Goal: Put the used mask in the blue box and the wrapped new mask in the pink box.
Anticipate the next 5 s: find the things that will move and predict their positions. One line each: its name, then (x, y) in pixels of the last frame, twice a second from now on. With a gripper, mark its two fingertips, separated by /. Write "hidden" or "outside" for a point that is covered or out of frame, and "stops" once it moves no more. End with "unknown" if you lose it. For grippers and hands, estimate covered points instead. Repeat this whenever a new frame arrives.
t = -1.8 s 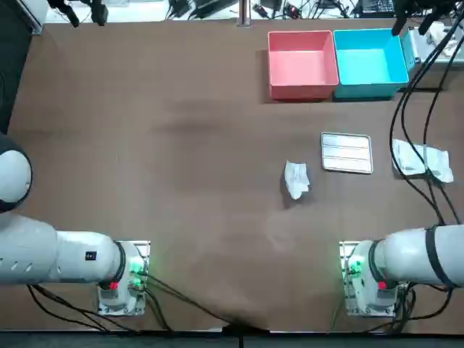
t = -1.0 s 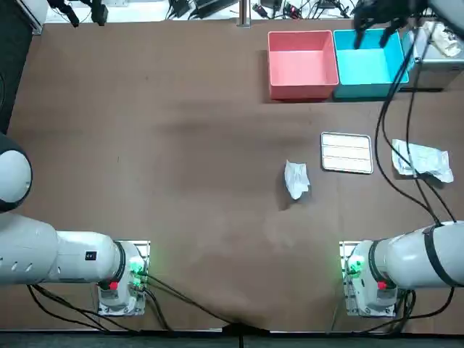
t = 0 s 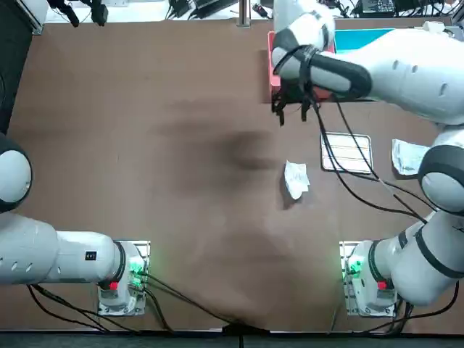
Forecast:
crumpled white used mask: (297, 179) (297, 179) (297, 179) (297, 179) (297, 180) (305, 153) (315, 120) (325, 86) (359, 62) (369, 49) (365, 49)
right gripper: (282, 125)/(304, 121) (276, 146)/(296, 143) (277, 164)/(296, 162) (279, 181)/(296, 179) (284, 187)/(291, 185) (294, 155)/(300, 154) (306, 116)/(310, 114) (317, 76)/(321, 75) (350, 53)/(355, 52) (362, 41)/(366, 40) (359, 43)/(364, 42)

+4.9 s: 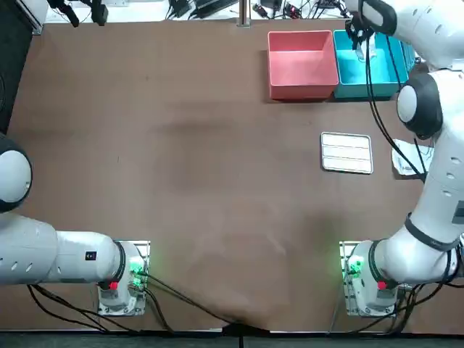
crumpled white used mask: (366, 48) (361, 54) (357, 61) stops
right gripper: (359, 43)/(362, 42) (360, 47)/(371, 43) (361, 51)/(379, 45) (370, 57)/(392, 49) (380, 86)/(402, 78) (387, 118)/(407, 108) (393, 145)/(412, 134) (398, 165)/(415, 152) (400, 168)/(415, 155) (402, 169)/(417, 155) (405, 169)/(418, 154)

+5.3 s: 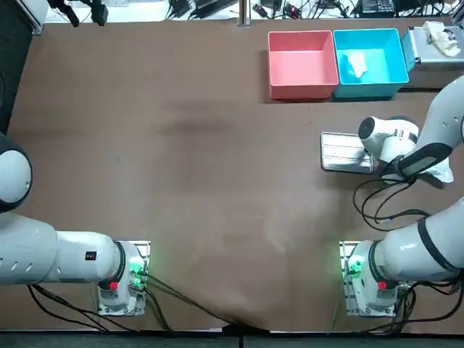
new mask in plastic wrapper: (422, 160) (422, 160) (424, 159) (426, 159) (432, 150) (439, 147) (444, 143) (428, 103) (400, 64) (363, 42) (334, 44)
right gripper: (406, 168)/(418, 154) (410, 162)/(414, 158) (412, 161)/(415, 158) (413, 159)/(415, 157) (419, 148)/(422, 145) (428, 136)/(431, 133) (438, 121)/(441, 119) (427, 79)/(430, 77) (400, 40)/(404, 38) (363, 18)/(367, 17) (334, 22)/(337, 21)

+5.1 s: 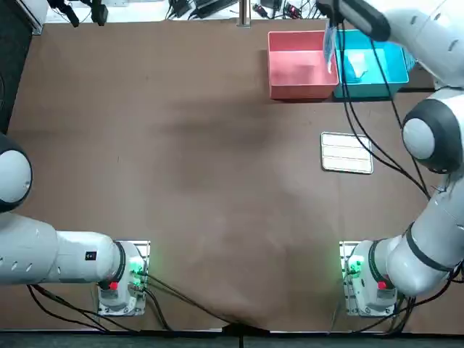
new mask in plastic wrapper: (330, 45) (320, 59) (319, 63) (316, 67) (302, 73) stops
right gripper: (329, 23)/(333, 22) (318, 40)/(322, 39) (314, 46)/(322, 45) (310, 52)/(323, 50) (302, 55)/(324, 51) (308, 42)/(332, 40) (340, 30)/(364, 27) (367, 24)/(394, 19) (388, 25)/(415, 21) (399, 30)/(426, 28) (402, 33)/(428, 33)

